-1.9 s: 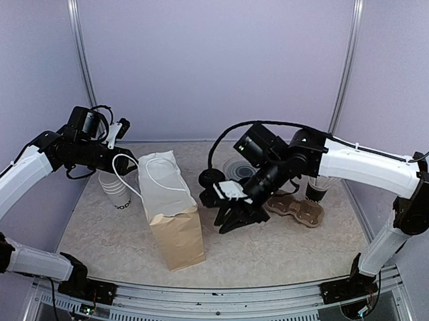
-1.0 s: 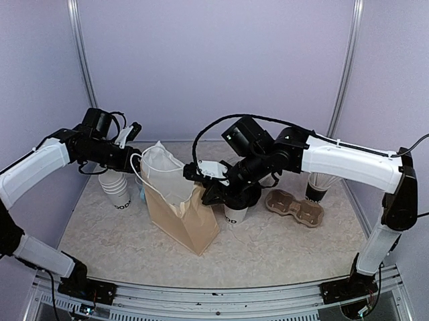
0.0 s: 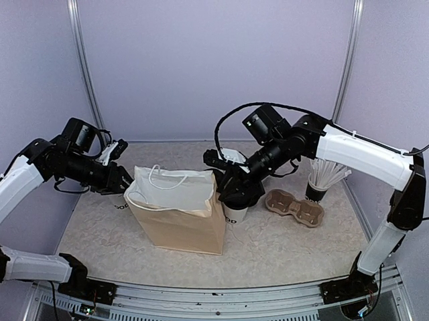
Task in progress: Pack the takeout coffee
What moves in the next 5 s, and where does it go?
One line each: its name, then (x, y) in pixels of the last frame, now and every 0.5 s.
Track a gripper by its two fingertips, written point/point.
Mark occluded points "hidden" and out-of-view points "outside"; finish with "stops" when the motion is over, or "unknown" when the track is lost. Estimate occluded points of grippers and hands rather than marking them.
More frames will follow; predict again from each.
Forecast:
brown paper bag: (178, 209) (179, 208) (179, 208) (179, 208) (179, 208) (182, 209) (186, 211) stops
robot's left gripper: (130, 190)/(138, 188) (117, 146)/(131, 149) (156, 152)/(163, 171) (196, 164)/(198, 184) (200, 168)/(202, 176) (196, 169)/(197, 171) (201, 172)/(201, 172) (202, 174)/(202, 174) (200, 176)/(200, 176) stops
robot's right gripper: (221, 199)/(220, 191) (237, 200)/(235, 186) (244, 205)/(240, 189) (244, 205)/(239, 189) (246, 209)/(241, 194) (254, 210)/(251, 195) (277, 212)/(278, 202) (286, 211)/(290, 202) (290, 207)/(294, 198) (294, 207)/(299, 198) (293, 209)/(297, 204)

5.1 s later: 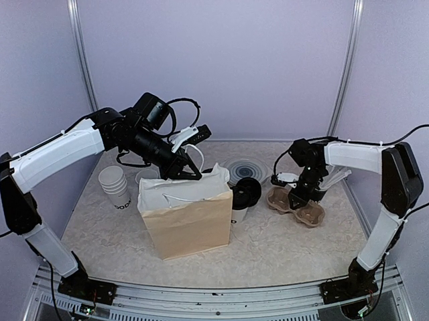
brown paper bag: (187, 213) (187, 213) (187, 213) (189, 216) (191, 216) (196, 222) (195, 222) (190, 219) (190, 217) (193, 216) (198, 229)
cardboard cup carrier: (296, 207) (286, 171) (243, 142) (191, 180) (181, 180) (175, 183) (180, 202) (187, 209) (191, 211) (194, 215) (197, 224)
robot's left gripper: (200, 178)/(200, 178) (201, 178)/(202, 178) (207, 177)/(207, 177) (211, 180)/(211, 180) (218, 186)/(218, 186) (216, 184)/(216, 184) (213, 185)/(213, 185) (209, 182)/(210, 182) (208, 184)/(209, 185) (207, 183)/(209, 186) (208, 196)/(209, 196)
robot's right gripper: (293, 208)/(296, 203) (285, 172)/(287, 167) (254, 138)/(251, 130) (199, 189)/(192, 178) (191, 182)/(184, 171) (183, 188)/(177, 177) (186, 211)/(181, 202) (191, 212)/(188, 203) (192, 218)/(191, 207) (198, 217)/(197, 207) (202, 227)/(198, 219)

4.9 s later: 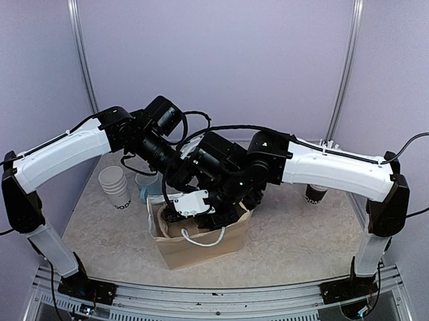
brown paper bag: (198, 229) (199, 231) (201, 232) (203, 234) (209, 254) (219, 283) (208, 260) (193, 234) (188, 229) stops
cardboard cup carrier: (196, 223) (198, 228) hidden hidden (204, 251) (211, 267) hidden (195, 247) hidden hidden hidden
robot's left gripper: (208, 193)/(209, 194) (207, 197)/(208, 198) (205, 191)/(207, 193) (204, 193)/(205, 194) (216, 228)/(217, 231) (233, 284)/(233, 284) (221, 244)/(221, 245) (187, 188)/(187, 189) (178, 174)/(189, 188) (160, 166)/(172, 185) (158, 174)/(170, 192)
robot's right gripper: (201, 226)/(198, 218) (204, 229)/(199, 220) (210, 231)/(198, 211) (222, 187)/(209, 158) (268, 160)/(265, 141) (265, 162)/(264, 143) (257, 170)/(256, 154) (253, 180)/(253, 165) (249, 182)/(249, 159) (241, 195)/(239, 178) (241, 205)/(239, 186)

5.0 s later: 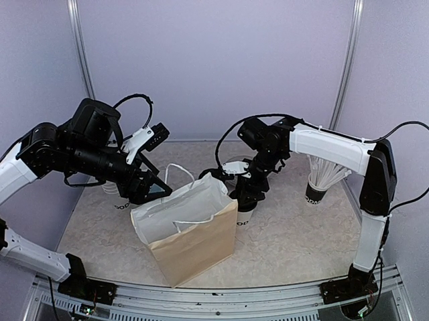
brown paper bag: (188, 229) (188, 229) (188, 229) (188, 229) (188, 229) (188, 226) (190, 221) (192, 221) (194, 219) (193, 221) (197, 230)
white lidded coffee cup: (241, 208) (241, 208) (242, 208) (244, 199) (245, 168) (236, 159) (225, 182) (216, 189) (212, 195) (213, 206) (218, 222)
robot's left gripper: (158, 174)/(170, 192) (159, 175)/(171, 193) (159, 176)/(171, 194) (158, 178)/(171, 196) (165, 184)/(177, 197) (173, 190)/(179, 197) (184, 186)/(184, 187) (189, 183)/(189, 183) (193, 181)/(194, 184) (186, 169)/(195, 183) (156, 139)/(170, 159)
robot's right gripper: (241, 205)/(239, 186) (243, 207)/(241, 189) (244, 209)/(242, 189) (246, 212)/(244, 193) (258, 170)/(255, 146) (255, 136)/(247, 107) (249, 189)/(232, 156) (228, 196)/(214, 167) (219, 203)/(206, 176) (219, 215)/(206, 190) (226, 234)/(212, 209)

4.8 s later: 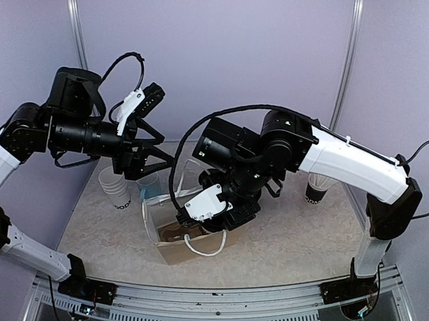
brown paper bag: (194, 225) (202, 242) (208, 252) (208, 250) (208, 250) (208, 249) (208, 249) (211, 246) (212, 240) (209, 240) (207, 240)
cardboard cup carrier: (192, 232) (196, 240) (202, 245) (204, 245) (205, 245) (207, 247) (208, 247) (208, 245) (205, 239) hidden hidden
white lidded coffee cup: (215, 218) (224, 231) (229, 239) (223, 239) (219, 240) (217, 241) (217, 241) (217, 236) (216, 230) hidden hidden
robot's left gripper: (164, 141)/(175, 163) (171, 163)/(188, 175) (185, 185)/(199, 195) (190, 200)/(202, 210) (189, 202)/(201, 212) (184, 203)/(197, 212) (174, 207)/(187, 215) (180, 216)/(192, 223) (184, 217)/(195, 223) (180, 210)/(191, 216) (164, 182)/(177, 187)
robot's right gripper: (223, 226)/(209, 201) (238, 251)/(221, 228) (245, 255)/(227, 233) (232, 249)/(216, 229) (230, 244)/(216, 223) (231, 242)/(218, 222) (231, 243)/(218, 222) (228, 240)/(216, 219) (227, 239)/(215, 218) (223, 240)/(210, 219) (225, 246)/(211, 226)

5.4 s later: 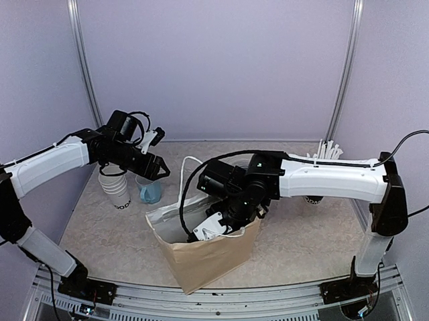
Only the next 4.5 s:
brown paper bag: (204, 241) (207, 243) (210, 245) (211, 239) (218, 232) (202, 219) (200, 229) (209, 252) (208, 251) (202, 231)
cardboard cup carrier: hidden hidden hidden hidden hidden (199, 224) (201, 233) (204, 246) (204, 243) (203, 235)
white lidded coffee cup: hidden hidden hidden hidden hidden (187, 221) (188, 231) (192, 247) (192, 250) (191, 242)
robot's left gripper: (154, 168)/(168, 174) (152, 154)/(166, 162) (170, 169)/(178, 183) (197, 181)/(199, 183) (198, 161)/(198, 162) (192, 150)/(193, 150) (203, 161)/(203, 162) (220, 212)/(220, 212) (219, 209)/(220, 209) (215, 186)/(215, 187)
robot's right gripper: (229, 248)/(215, 228) (228, 247)/(215, 227) (233, 251)/(218, 230) (232, 248)/(216, 225) (227, 240)/(211, 213) (213, 213)/(197, 181) (222, 194)/(210, 161) (255, 155)/(252, 126) (253, 158)/(250, 130) (237, 189)/(227, 166)

